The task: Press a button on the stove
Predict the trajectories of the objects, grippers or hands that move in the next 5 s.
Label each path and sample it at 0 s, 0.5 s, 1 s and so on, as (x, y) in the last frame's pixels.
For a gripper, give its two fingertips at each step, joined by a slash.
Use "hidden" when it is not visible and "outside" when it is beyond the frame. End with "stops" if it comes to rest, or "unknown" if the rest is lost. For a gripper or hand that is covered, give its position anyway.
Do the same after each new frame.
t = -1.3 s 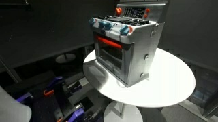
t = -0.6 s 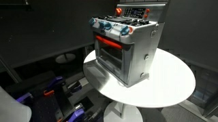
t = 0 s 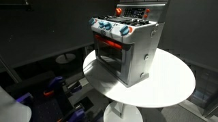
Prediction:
black robot gripper: outside outside outside (139, 3)/(150, 2) (142, 6)/(153, 5) (146, 8)/(156, 8) (147, 10)/(158, 10) (148, 9)/(159, 9) outside outside outside

